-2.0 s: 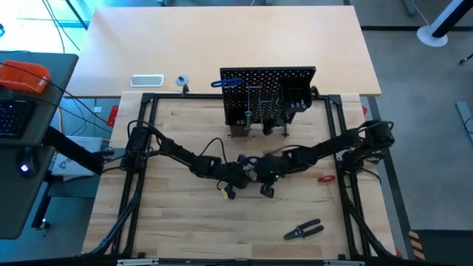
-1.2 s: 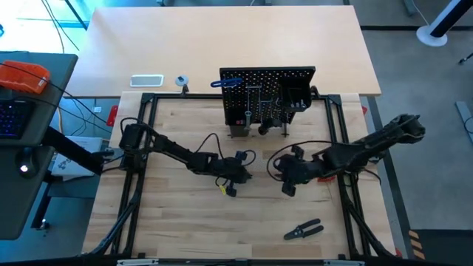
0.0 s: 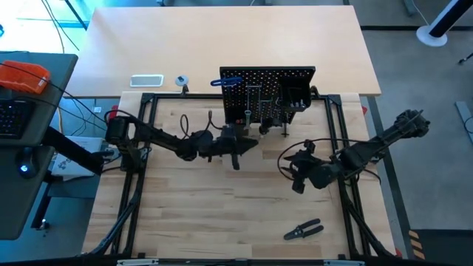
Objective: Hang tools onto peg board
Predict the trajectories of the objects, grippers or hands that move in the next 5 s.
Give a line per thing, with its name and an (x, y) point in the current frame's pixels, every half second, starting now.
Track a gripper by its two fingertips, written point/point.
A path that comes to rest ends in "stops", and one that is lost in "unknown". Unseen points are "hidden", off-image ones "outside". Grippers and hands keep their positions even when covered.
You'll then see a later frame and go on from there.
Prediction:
small metal wrench: (258, 143) (256, 150) (262, 152) (260, 134) (259, 129) (259, 129) (259, 128) (259, 126) stops
robot's left gripper: (258, 141)/(258, 141) (255, 152)/(255, 152) (261, 154)/(261, 154) (259, 135)/(259, 135) (257, 130)/(257, 130) (261, 131)/(261, 131) (258, 131)/(258, 131) (257, 129)/(257, 129) (259, 126)/(259, 126) (258, 125)/(258, 125) (256, 122)/(258, 125)
robot's right gripper: (281, 167)/(284, 160) (262, 184)/(265, 176) (256, 179)/(261, 173) (258, 169)/(263, 163) (258, 169)/(262, 163) stops

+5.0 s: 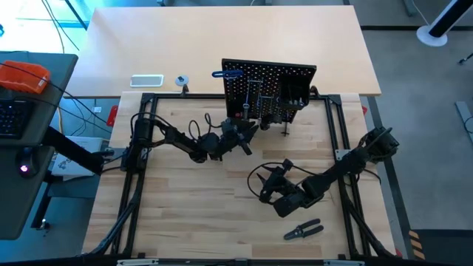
black wire stripper: (304, 230) (304, 230) (304, 230) (303, 230) (303, 231) (284, 202) (285, 201) (283, 201) (281, 199) (273, 194) (271, 193)
robot's left gripper: (256, 122)/(258, 125) (259, 130)/(261, 134) (256, 144)/(257, 148) (256, 177)/(256, 182) (255, 183)/(254, 189) (249, 191)/(248, 196) (248, 191)/(246, 195) (247, 191)/(245, 195) (248, 195)/(246, 199) (254, 194)/(252, 199) (254, 192)/(253, 197)
robot's right gripper: (257, 173)/(261, 166) (258, 178)/(262, 171) (277, 207)/(277, 199) (306, 233)/(305, 225) (305, 226)/(305, 219) (289, 200)/(289, 200) (279, 191)/(279, 191) (291, 203)/(291, 195) (287, 205)/(286, 195) (278, 199)/(278, 195) (273, 198)/(273, 197)

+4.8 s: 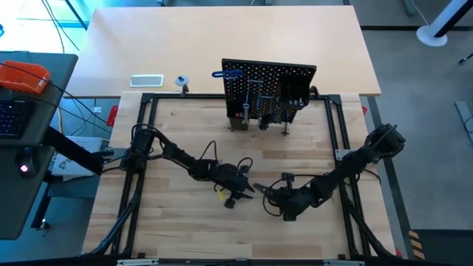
robot's right gripper: (273, 197)/(273, 197) (282, 199)/(282, 195) (284, 201)/(286, 190) (279, 199)/(280, 191) (279, 194)/(279, 194) (283, 187)/(283, 186) (284, 194)/(285, 186) (288, 202)/(288, 194) (287, 203)/(286, 195) (287, 201)/(287, 198) (288, 197)/(288, 194)

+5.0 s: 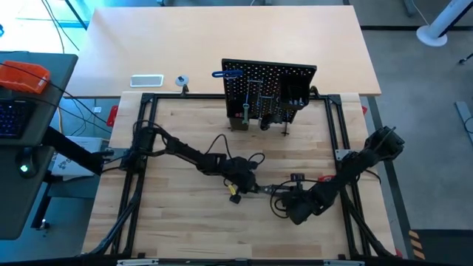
black wire stripper: (273, 190) (273, 187) (278, 176) (286, 157) (290, 142) (293, 137) (297, 135) (293, 142) (274, 163) (256, 174) (244, 176)
robot's left gripper: (259, 191)/(258, 193) (261, 181)/(258, 188) (260, 163)/(258, 172) (233, 138)/(232, 147) (208, 134)/(208, 144) (209, 140)/(210, 150) (219, 149)/(219, 158) (229, 154)/(228, 163) (236, 155)/(235, 164) (234, 163)/(232, 171) (232, 168)/(230, 175)
robot's right gripper: (288, 197)/(288, 194) (287, 194)/(287, 191) (288, 185)/(288, 183) (294, 169)/(296, 167) (293, 155)/(296, 153) (292, 154)/(294, 153) (297, 150)/(300, 149) (296, 155)/(298, 153) (284, 172)/(285, 169) (270, 181)/(270, 178) (258, 181)/(258, 178)

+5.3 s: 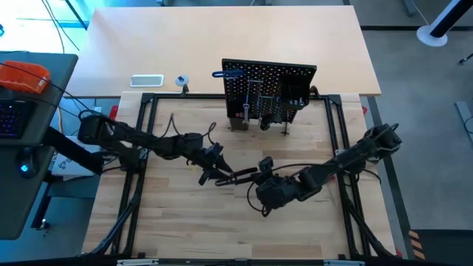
black wire stripper: (236, 178) (240, 181) (249, 177) (263, 163) (282, 152) (295, 134) (291, 124) (290, 121) (290, 120) stops
robot's left gripper: (232, 172)/(230, 179) (238, 174)/(235, 180) (239, 171)/(236, 177) (244, 154)/(241, 160) (242, 135)/(241, 142) (231, 128)/(230, 135) (231, 129)/(230, 136) stops
robot's right gripper: (253, 179)/(252, 176) (254, 181)/(253, 178) (261, 181)/(260, 179) (274, 172)/(274, 170) (286, 165)/(288, 163) (294, 148)/(296, 147) (291, 136)/(293, 135) (287, 135)/(289, 134) (288, 132)/(290, 131) stops

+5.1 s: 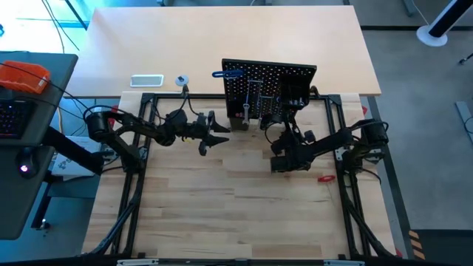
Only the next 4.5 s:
red T-handle hex key: (327, 182) (327, 182) (327, 182) hidden hidden hidden (323, 183) (305, 190) (288, 197) (273, 202)
robot's left gripper: (231, 132)/(229, 139) (231, 133)/(229, 140) (231, 134)/(229, 141) (232, 143)/(230, 151) (233, 159)/(230, 167) (232, 167)/(228, 175) (231, 171)/(227, 179) (231, 171)/(227, 179) (230, 173)/(226, 180) (230, 176)/(226, 184)
robot's right gripper: (286, 130)/(291, 128) (283, 134)/(291, 131) (286, 151)/(293, 146) (309, 178)/(314, 171) (325, 183)/(330, 176) (321, 183)/(327, 178) (315, 183)/(320, 179) (278, 186)/(282, 182) (281, 195)/(284, 189) (279, 196)/(280, 193)

